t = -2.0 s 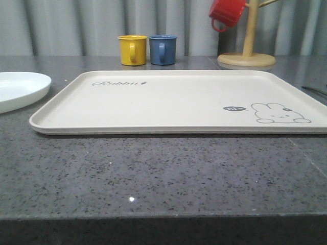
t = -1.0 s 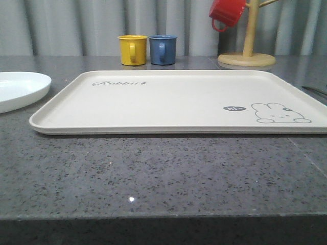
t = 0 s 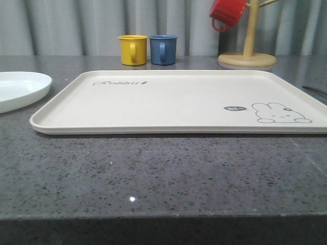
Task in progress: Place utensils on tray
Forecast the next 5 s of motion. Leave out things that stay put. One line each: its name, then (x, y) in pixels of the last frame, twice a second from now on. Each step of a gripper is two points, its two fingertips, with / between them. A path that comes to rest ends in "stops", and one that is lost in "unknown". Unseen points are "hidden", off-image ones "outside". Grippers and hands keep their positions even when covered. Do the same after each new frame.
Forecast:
white plate: (21, 91) (21, 91) (21, 91) (21, 91) (20, 91) (24, 74) (35, 27) (88, 51) (112, 84) (122, 98) (122, 98)
robot's left gripper: outside outside outside outside outside outside outside (74, 54)/(75, 54) (81, 79)/(85, 78) (58, 47)/(72, 44) outside

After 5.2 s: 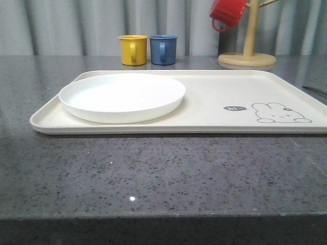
metal fork: (316, 91) (316, 91) (316, 91) (316, 91) (316, 91) (316, 91) (316, 91) (316, 91) (295, 78) (251, 74) (221, 97)
robot's right gripper: outside outside outside outside outside outside outside outside outside (238, 65)/(242, 65) (220, 91)/(224, 91)

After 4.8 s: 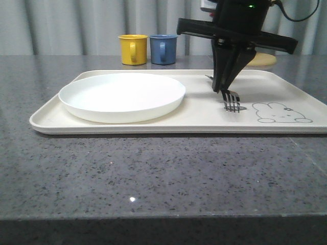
metal fork: (226, 95) (214, 99) stops
pair of metal chopsticks: hidden hidden hidden hidden hidden hidden hidden (278, 75) (252, 93) (243, 101) (243, 101)
robot's right gripper: (224, 84)/(228, 85) (216, 90)/(225, 92) (256, 27)/(283, 26) outside outside outside outside (265, 73)/(274, 75) (246, 95)/(256, 98) (249, 72)/(268, 77) outside

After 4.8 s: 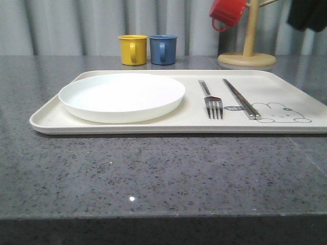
metal spoon: hidden hidden hidden hidden hidden hidden hidden (312, 51) (293, 78) (282, 100) (282, 100)
robot's right gripper: (305, 23)/outside outside outside outside outside outside outside outside (288, 82)/(292, 83) (278, 92)/(285, 93) (284, 39)/(305, 41)

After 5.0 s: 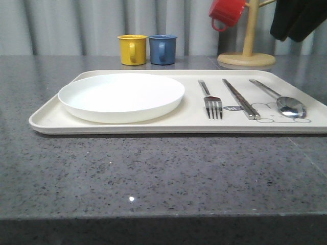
robot's right gripper: (284, 33)/(305, 35) outside outside outside outside outside outside outside outside stops

